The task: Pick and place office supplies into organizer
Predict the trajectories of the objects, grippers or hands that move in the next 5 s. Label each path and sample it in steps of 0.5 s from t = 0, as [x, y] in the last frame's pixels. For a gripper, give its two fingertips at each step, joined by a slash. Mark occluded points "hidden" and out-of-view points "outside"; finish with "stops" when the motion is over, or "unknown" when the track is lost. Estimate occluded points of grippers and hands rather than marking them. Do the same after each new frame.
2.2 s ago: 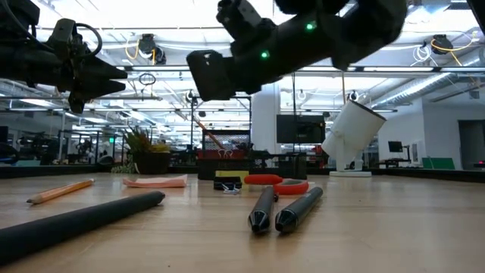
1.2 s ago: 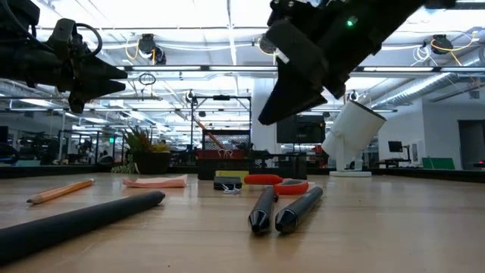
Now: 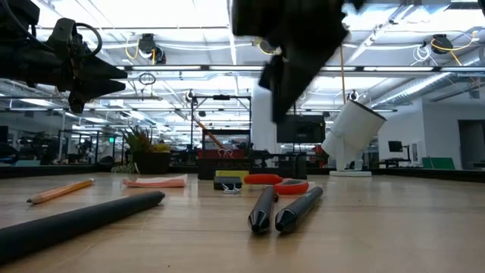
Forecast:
red-handled scissors: [276, 184] [276, 184] [276, 184] [276, 184] [280, 184] [246, 172] [220, 121] [215, 43] [227, 43] [232, 72] [234, 95]
yellow sticky note pad: [232, 177] [232, 177] [232, 177] [232, 177] [232, 177] [232, 177] [222, 180] stops
robot's right gripper: [291, 105]/[281, 119] [277, 146]/[268, 150] [267, 170]/[261, 170] [266, 178]/[261, 177] [269, 192]/[265, 190] [227, 173]/[227, 173] [188, 109]/[190, 110] outside [233, 11]/[233, 14] [232, 41]/[233, 45] [234, 64]/[235, 69]

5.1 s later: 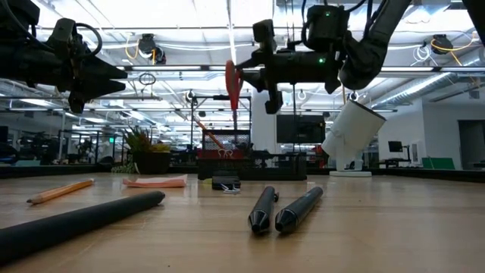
red-handled scissors: [234, 100] [238, 106] [233, 115] [211, 133] stops
robot's right gripper: [234, 67]/[235, 72] [234, 67]/[237, 78] [231, 70]/[237, 89] [227, 79]/[233, 99] [211, 40]/[211, 62] [218, 108]/[226, 123] [242, 141]/[256, 142] [214, 140]/[236, 145] [208, 140]/[233, 146] [219, 127]/[247, 134] [238, 133]/[266, 138]

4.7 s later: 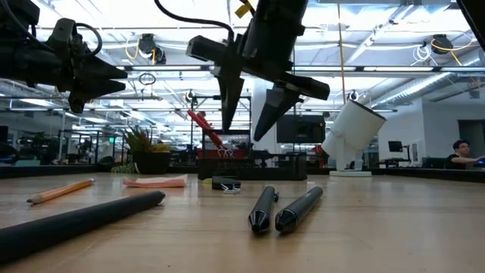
black binder clip: [227, 184] [227, 184] [227, 184] [227, 184] [227, 184] [227, 184] [228, 184] [232, 184] [237, 184] [241, 184] [243, 184]
robot's right gripper: [229, 130]/[257, 137] [237, 132]/[265, 138] [217, 143]/[267, 154] [207, 167]/[265, 177] [213, 177]/[272, 185] [218, 190]/[278, 194] [230, 192]/[288, 193] [246, 198]/[303, 193] [244, 197]/[302, 196] [243, 196]/[293, 199] [227, 195]/[289, 203]

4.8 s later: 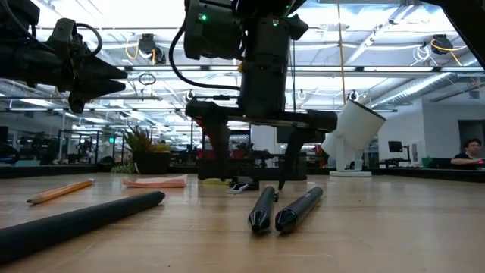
black binder clip: [243, 184] [243, 184] [247, 184] [249, 184] [254, 184] [255, 184] [246, 179] [240, 169] [238, 155] [236, 142] [236, 145]
robot's right gripper: [231, 195]/[289, 202] [244, 199]/[300, 202] [253, 196]/[295, 198] [251, 194]/[293, 197] [251, 194]/[280, 196] [250, 193]/[272, 196] [241, 186]/[262, 188] [232, 156]/[250, 157] [228, 142]/[243, 144] [230, 123]/[244, 123] [235, 141]/[250, 141]

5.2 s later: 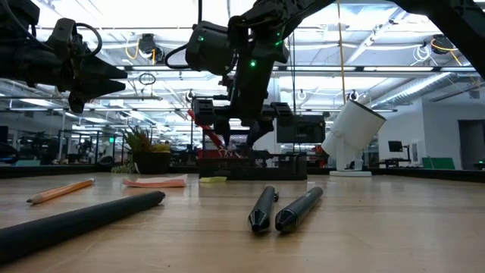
robot's right gripper: [232, 141]/[250, 141] [227, 142]/[254, 140] [233, 118]/[262, 117] [253, 139]/[284, 136] [276, 153]/[323, 161] [317, 146]/[376, 151] [405, 108]/outside [463, 155]/outside [463, 176]/outside [470, 191]/outside [466, 208]/outside

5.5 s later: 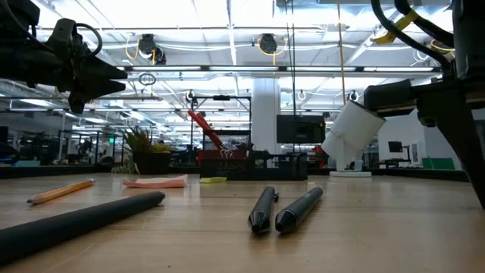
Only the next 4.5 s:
dark gray pen: hidden hidden hidden hidden [356, 177] [336, 147] [291, 121] [258, 103] [248, 103] [238, 103]
robot's right gripper: [474, 211]/outside [478, 212]/outside [474, 211]/outside [416, 182]/[430, 185] [371, 164]/[381, 166] [329, 122]/[336, 124] [286, 92]/[292, 95] [257, 72]/[261, 74] [245, 64]/[249, 65] [235, 68]/[238, 69]

